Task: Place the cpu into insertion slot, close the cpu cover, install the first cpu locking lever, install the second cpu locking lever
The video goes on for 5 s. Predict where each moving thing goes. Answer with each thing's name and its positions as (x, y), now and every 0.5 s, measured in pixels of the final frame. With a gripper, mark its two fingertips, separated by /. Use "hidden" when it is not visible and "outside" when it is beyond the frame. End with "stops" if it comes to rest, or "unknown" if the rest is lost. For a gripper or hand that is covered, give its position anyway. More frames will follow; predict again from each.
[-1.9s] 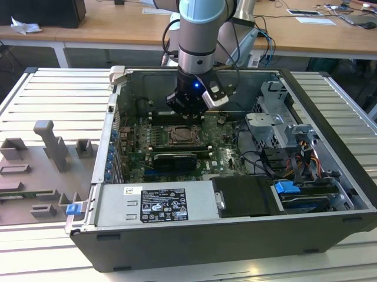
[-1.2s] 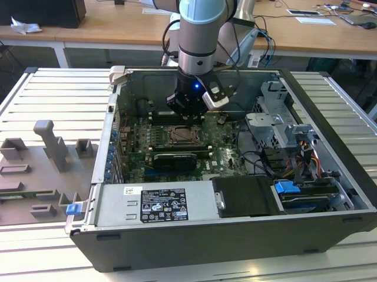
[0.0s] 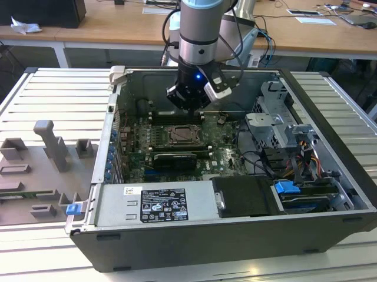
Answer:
gripper: (190, 120)/(190, 120) (190, 120)/(190, 120) (190, 121)/(190, 121) (191, 122)/(190, 122) (191, 122)/(190, 122) (191, 123)/(191, 123) (191, 122)/(191, 122) (191, 120)/(191, 120) (191, 122)/(191, 122) (192, 128)/(192, 128) (192, 129)/(192, 129)

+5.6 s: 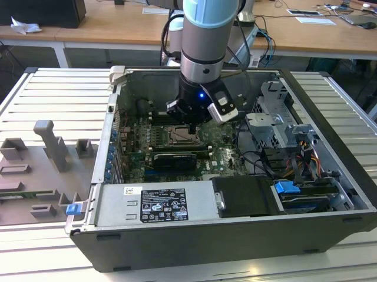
gripper: (192, 133)/(192, 133) (192, 136)/(192, 136) (192, 137)/(192, 137) (189, 138)/(189, 138) (184, 140)/(184, 140) (182, 142)/(182, 142) (179, 144)/(179, 144) (175, 145)/(175, 145) (172, 144)/(172, 144) (170, 146)/(170, 146) (170, 147)/(169, 147)

